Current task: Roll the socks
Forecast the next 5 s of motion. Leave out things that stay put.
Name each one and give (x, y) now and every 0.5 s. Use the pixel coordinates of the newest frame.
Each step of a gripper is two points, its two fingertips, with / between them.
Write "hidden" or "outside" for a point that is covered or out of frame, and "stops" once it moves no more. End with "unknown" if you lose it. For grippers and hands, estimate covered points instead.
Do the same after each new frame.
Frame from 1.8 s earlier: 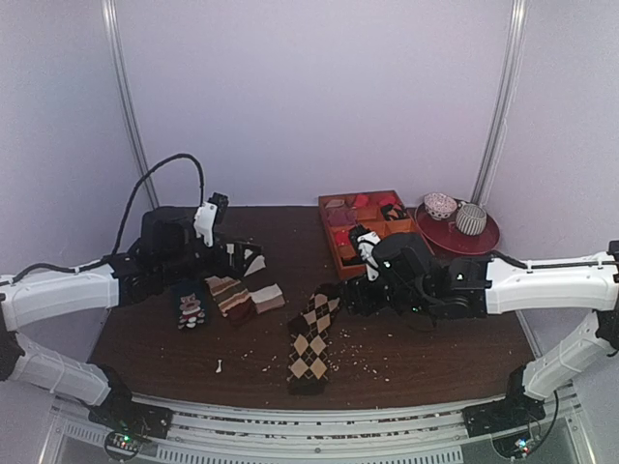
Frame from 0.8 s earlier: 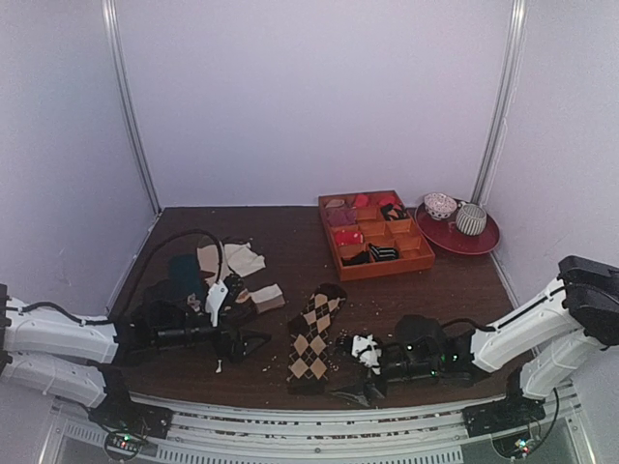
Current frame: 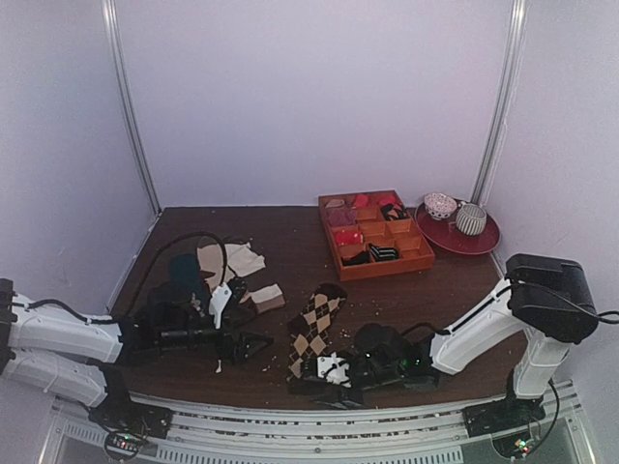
brown argyle socks: (312, 339) (314, 332) (315, 327) stops
left gripper: (274, 339)/(270, 342) (275, 342)/(271, 345) (277, 344)/(275, 359) (288, 347)/(290, 375) (301, 352)/(305, 375) (309, 362)/(310, 371) (309, 365)/(310, 371) (309, 366)/(309, 371) (308, 366)/(307, 371) (307, 365)/(306, 370) (304, 363)/(301, 373)
right gripper: (304, 377)/(313, 401) (305, 371)/(312, 384) (309, 366)/(313, 372) (313, 363)/(317, 369) (314, 362)/(318, 369) (315, 362)/(319, 369) (320, 358)/(325, 367) (324, 345)/(326, 360) (316, 356)/(327, 373) (310, 365)/(324, 382) (307, 365)/(321, 380)

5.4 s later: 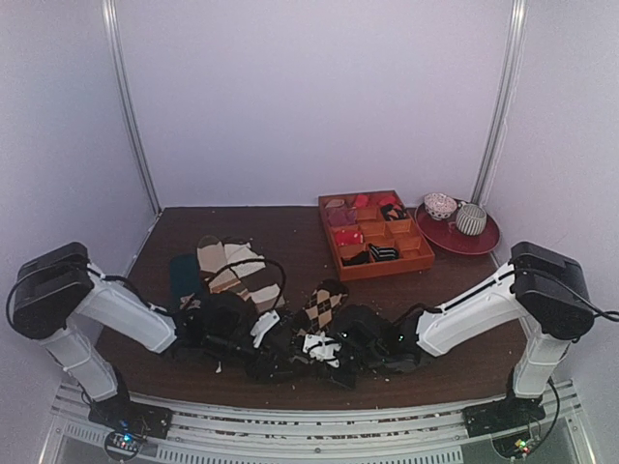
left gripper: (301, 360)/(297, 375) (276, 355)/(279, 370) (290, 350)/(299, 376) (307, 356)/(313, 376) (313, 364)/(314, 375) (311, 369)/(311, 375) (309, 373)/(308, 378) (305, 373)/(304, 378) (303, 374)/(302, 379) (292, 376)/(290, 381) (280, 372)/(278, 377)
right gripper: (306, 365)/(318, 377) (308, 366)/(313, 373) (313, 366)/(318, 374) (316, 367)/(321, 375) (317, 367)/(323, 375) (321, 365)/(327, 374) (323, 363)/(330, 378) (311, 373)/(325, 390) (306, 376)/(320, 394) (306, 374)/(315, 387) (315, 372)/(321, 378)

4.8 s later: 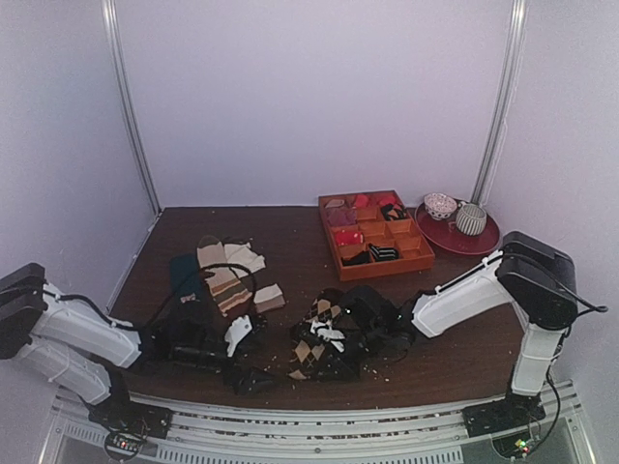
brown argyle socks: (313, 336) (318, 336) (319, 336) (318, 338) (313, 343) (310, 345) (310, 345) (309, 345) (309, 342) (308, 346) (309, 349)
left gripper: (276, 378)/(274, 383) (292, 366)/(290, 374) (313, 365)/(314, 381) (317, 374)/(315, 380) (305, 378)/(303, 383) (300, 379)/(298, 384) (299, 379)/(298, 384) (296, 377)/(294, 382) (283, 368)/(280, 372) (288, 354)/(291, 382) (304, 362)/(304, 390)
right gripper: (310, 371)/(315, 378) (321, 372)/(327, 379) (324, 372)/(330, 378) (325, 369)/(331, 376) (328, 360)/(335, 367) (316, 370)/(321, 390) (305, 380)/(321, 398) (301, 381)/(315, 395) (309, 374)/(314, 381) (310, 378)/(316, 386) (314, 383)/(320, 389)

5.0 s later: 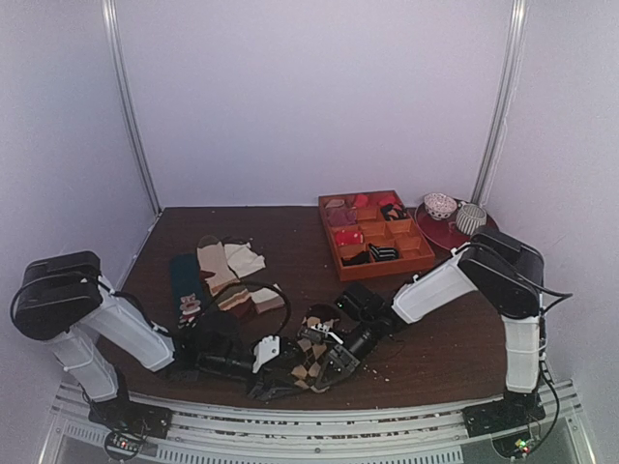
brown argyle socks: (309, 349) (309, 350) (307, 351) (304, 352) (301, 352) (295, 353) (298, 354) (303, 355) (305, 356) (304, 357) (299, 362)
left gripper: (304, 360)/(304, 390) (308, 384)/(306, 390) (301, 385)/(299, 390) (296, 386)/(295, 391) (292, 386)/(291, 392) (274, 365)/(271, 372) (264, 356)/(274, 399) (296, 365)/(298, 392) (302, 373)/(302, 391) (300, 388)/(299, 393) (296, 394)/(295, 399)
right gripper: (314, 383)/(320, 389) (314, 383)/(320, 389) (329, 364)/(335, 372) (312, 374)/(321, 390) (300, 379)/(313, 396) (297, 381)/(303, 389) (300, 380)/(307, 387) (307, 384)/(312, 390) (309, 385)/(315, 390) (310, 386)/(317, 394) (304, 391)/(316, 405)

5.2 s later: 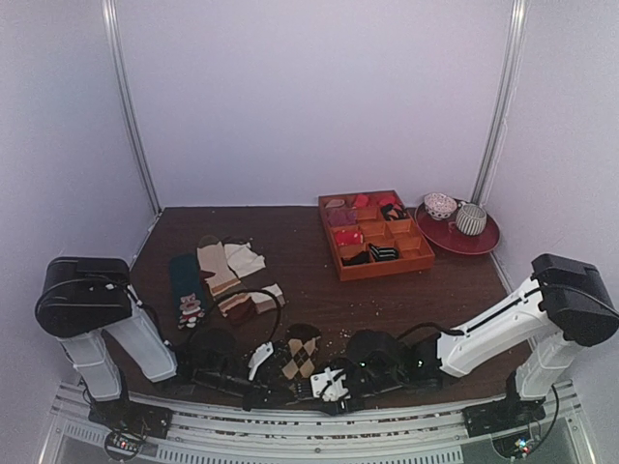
brown argyle socks: (298, 363) (296, 362) (293, 359) (294, 359) (299, 358) (301, 355) (299, 353) stops
left gripper: (295, 395)/(294, 400) (290, 394)/(288, 399) (284, 371)/(285, 392) (289, 359)/(291, 386) (296, 370)/(294, 383) (294, 374)/(292, 380) (288, 373)/(286, 379) (287, 373)/(285, 379) (280, 359)/(282, 376) (276, 343)/(283, 374) (288, 356)/(290, 377)
right gripper: (303, 392)/(316, 409) (296, 386)/(311, 400) (294, 376)/(307, 387) (296, 375)/(305, 384) (304, 376)/(313, 384) (310, 371)/(318, 382) (306, 367)/(313, 383) (297, 369)/(311, 385) (295, 367)/(306, 380) (297, 365)/(303, 372) (300, 366)/(306, 374)

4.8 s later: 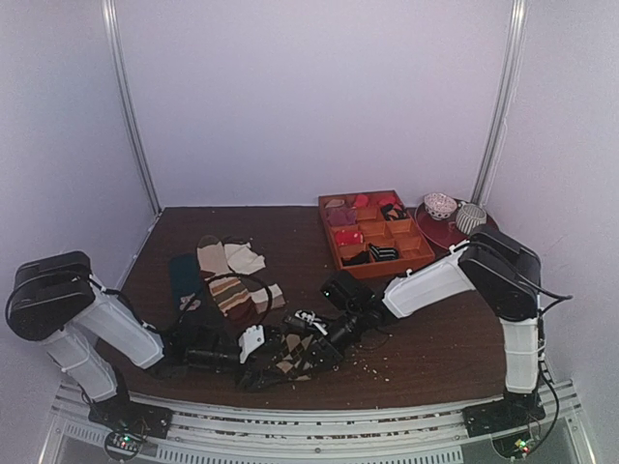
brown argyle socks: (294, 353) (298, 353) (302, 351) (305, 352) (305, 352) (304, 351) (307, 352) (309, 352) (324, 348) stops
left gripper: (283, 350)/(288, 378) (293, 364)/(293, 375) (298, 367)/(296, 372) (300, 367)/(298, 372) (300, 367)/(298, 372) (294, 352)/(289, 358) (294, 344)/(294, 366) (300, 358)/(299, 370) (318, 357)/(316, 363) stops
right gripper: (298, 366)/(304, 374) (302, 366)/(308, 374) (320, 361)/(325, 372) (310, 363)/(324, 380) (305, 364)/(319, 380) (308, 364)/(315, 374) (310, 364)/(316, 371) (311, 365)/(317, 372) (323, 362)/(329, 368) (321, 360)/(331, 372) (319, 359)/(333, 375)

